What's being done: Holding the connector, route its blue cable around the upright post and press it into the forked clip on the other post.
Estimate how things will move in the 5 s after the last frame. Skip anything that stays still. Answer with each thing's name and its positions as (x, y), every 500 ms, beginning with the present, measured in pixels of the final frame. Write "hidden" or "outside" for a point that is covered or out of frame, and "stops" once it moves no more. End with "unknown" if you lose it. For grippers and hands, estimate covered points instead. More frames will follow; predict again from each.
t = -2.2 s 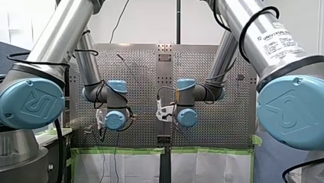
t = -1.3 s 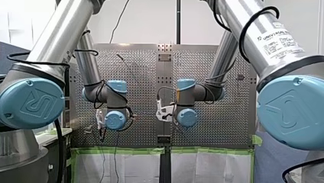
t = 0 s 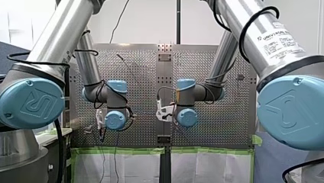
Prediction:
robot's left gripper: (127, 112) (127, 112) (127, 112) (127, 112) (127, 112) (127, 112) (127, 112) (127, 112) (123, 114) (123, 113) (124, 106)
robot's right gripper: (174, 108) (174, 108) (174, 108) (174, 108) (174, 108) (174, 108) (174, 108) (174, 108) (170, 116) (170, 116) (170, 101)

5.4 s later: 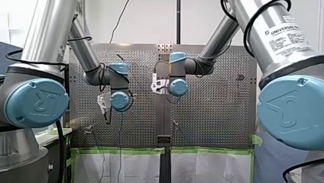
blue cable with connector: (124, 120) (118, 109) (112, 100) (109, 95) (109, 94) (109, 95) (108, 98) (109, 100) (113, 103) (116, 105) (119, 106)
robot's left gripper: (125, 95) (119, 79) (112, 66) (106, 47) (106, 48) (106, 51) (102, 56) (106, 60) (109, 67) (110, 69) (111, 70)
robot's right gripper: (168, 86) (167, 66) (164, 50) (161, 41) (158, 47) (158, 50) (159, 51) (161, 59) (161, 68) (164, 77) (165, 84)

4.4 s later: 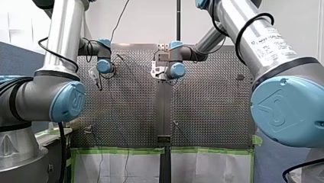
blue cable with connector: (115, 105) (119, 106) (121, 108) (123, 109) (124, 108) (126, 107) (130, 105) (131, 105) (132, 105) (133, 106) (134, 107)
robot's right gripper: (163, 76) (165, 83) (169, 90) (173, 97) (176, 100) (189, 106) (205, 119) (207, 130) (204, 135) (202, 140) (202, 148)

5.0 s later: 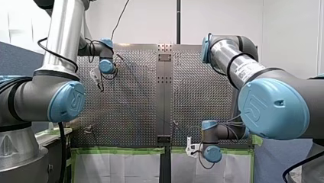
blue cable with connector: (134, 107) (137, 109) (138, 113) stops
robot's left gripper: (111, 70) (111, 70) (111, 70) (111, 70) (111, 70) (111, 70) (111, 70) (111, 73) (103, 73) (99, 57) (104, 36)
robot's right gripper: (202, 148) (203, 161) (205, 167) (204, 154) (204, 139) (201, 126) stops

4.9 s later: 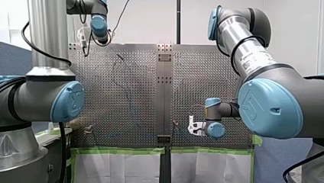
robot's left gripper: (103, 41) (108, 25) (113, 42) (114, 50) (111, 52) (112, 52) (114, 52) (120, 56) (129, 64) (134, 68) (126, 66)

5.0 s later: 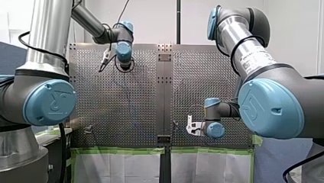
robot's left gripper: (126, 66) (124, 68) (124, 65) (125, 66) (125, 67) (129, 75) (127, 76) (125, 85) (126, 89) (126, 99) (128, 105)

